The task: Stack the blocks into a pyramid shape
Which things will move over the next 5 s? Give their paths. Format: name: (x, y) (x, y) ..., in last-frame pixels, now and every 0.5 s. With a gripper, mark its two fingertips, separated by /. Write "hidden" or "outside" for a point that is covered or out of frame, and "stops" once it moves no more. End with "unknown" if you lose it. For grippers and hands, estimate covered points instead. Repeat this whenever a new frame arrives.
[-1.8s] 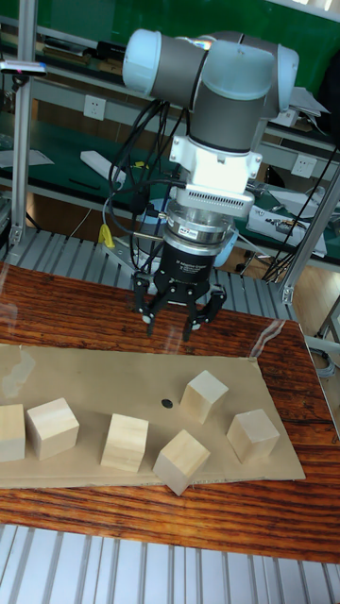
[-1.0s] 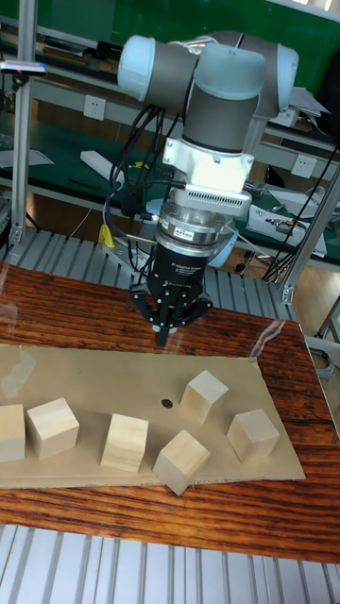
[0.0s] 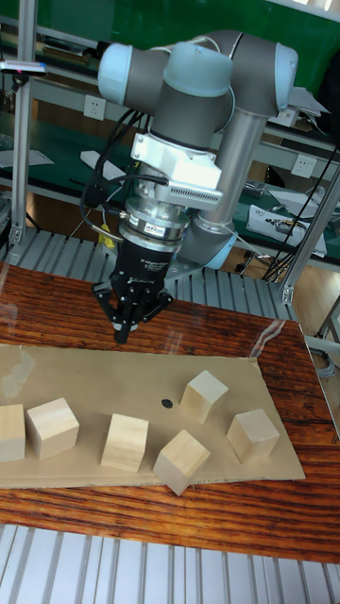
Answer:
black two-finger gripper: (118, 342)/(123, 343) (131, 340)/(136, 340) (151, 338)/(156, 338) (132, 336)/(136, 337) (107, 338)/(112, 339) (92, 360)/(96, 360) (86, 376)/(90, 376) (87, 386)/(91, 386) (88, 397)/(93, 396) (86, 403)/(90, 402) (81, 413)/(85, 412)

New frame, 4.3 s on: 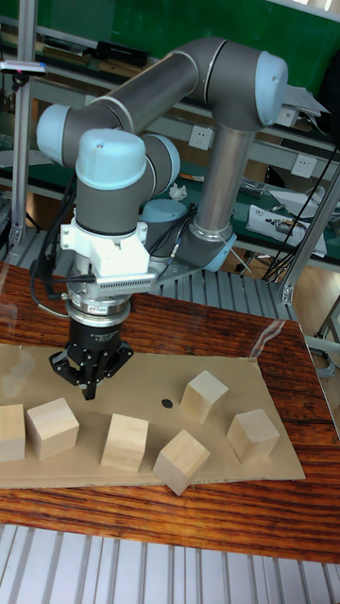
pale wooden cube: (53, 428) (53, 428) (50, 430) (46, 432) stops
black two-finger gripper: (88, 399)/(92, 398) (83, 409)/(87, 408) (79, 415)/(83, 414) (76, 419)/(80, 418) (73, 401)/(77, 401) (43, 398)/(48, 397) (15, 404)/(17, 404) (0, 411)/(0, 410) (0, 415)/(0, 415) (0, 408)/(0, 407) (0, 397)/(0, 396)

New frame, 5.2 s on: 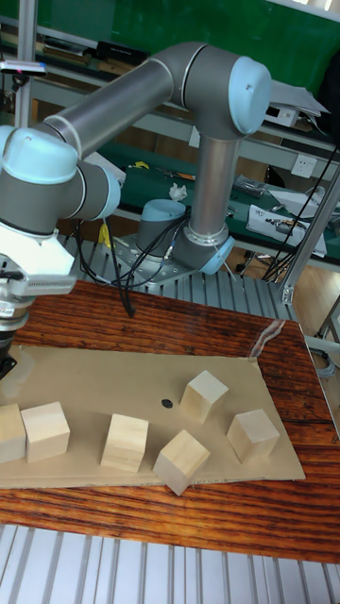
tan wooden cube: (4, 434) (4, 434) (4, 434) (7, 432) (13, 432) (21, 434) (25, 436) (25, 436) (25, 436) (26, 436) (29, 436)
pale wooden cube: (46, 432) (46, 432) (46, 432) (50, 433) (56, 435) (63, 436) (67, 437) (67, 437) (67, 437) (67, 437) (70, 438)
black two-finger gripper: (0, 401)/(0, 400) (0, 413)/(0, 412) (0, 425)/(0, 424) (0, 417)/(0, 416) (1, 415)/(2, 414) (2, 416)/(5, 415) (7, 412)/(11, 411) (22, 398)/(26, 397) (8, 412)/(10, 411) (0, 423)/(1, 421) (1, 431)/(4, 429)

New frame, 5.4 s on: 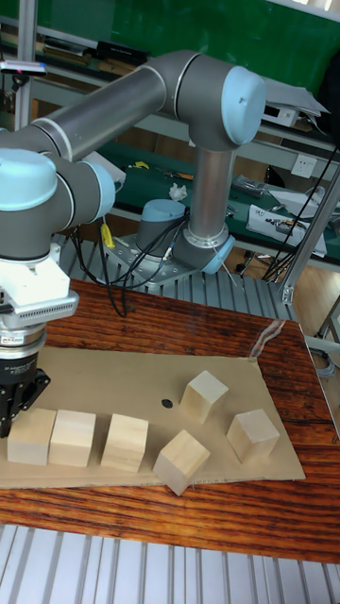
tan wooden cube: (31, 436) (38, 437) (48, 438) (51, 438) stops
pale wooden cube: (72, 438) (79, 439) (88, 440) (92, 440) stops
light wooden cube: (125, 443) (127, 442) (129, 442) (131, 442) stops
black two-finger gripper: (2, 437)/(6, 436) (10, 439)/(14, 437) (20, 440)/(25, 439) (27, 428)/(31, 426) (33, 411)/(38, 410) (43, 411)/(48, 410) (58, 417)/(62, 416) (62, 421)/(66, 419) (84, 428)/(92, 422) (122, 437)/(138, 425) (161, 447)/(184, 428)

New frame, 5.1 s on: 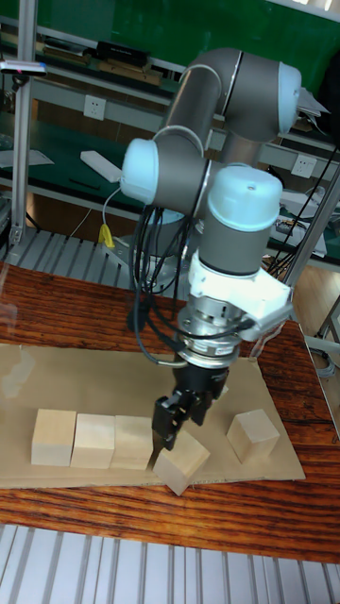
light wooden cube: (181, 462) (181, 462) (181, 462) (182, 460) (184, 457) (187, 453) (170, 442) (142, 424) (112, 416) (81, 415) (79, 416)
black two-finger gripper: (168, 448)/(193, 428) (170, 463)/(196, 435) (171, 478)/(199, 442) (171, 479)/(200, 442) (171, 471)/(199, 438) (171, 462)/(198, 434) (152, 447)/(184, 425) (120, 425)/(161, 411) (89, 415)/(134, 409) (57, 412)/(105, 415) (56, 413)/(104, 416)

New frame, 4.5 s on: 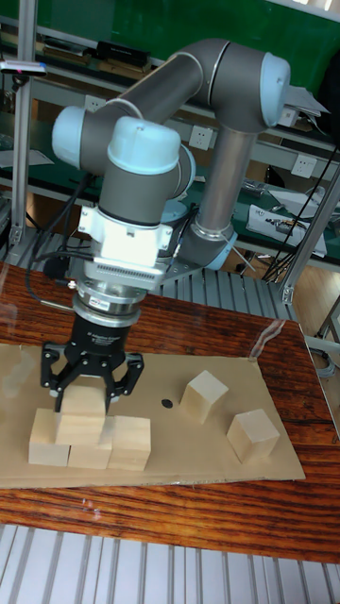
light wooden cube: (81, 415) (79, 416) (78, 417) (76, 418) (77, 418) (80, 420) (84, 421) stops
black two-finger gripper: (57, 412)/(105, 415) (56, 413)/(104, 416) (54, 414)/(102, 417) (53, 416)/(100, 419) (54, 417)/(101, 418) (52, 415)/(106, 415) (50, 411)/(112, 411) (51, 404)/(113, 404) (65, 397)/(125, 398) (89, 391)/(144, 393) (136, 399)/(192, 392)

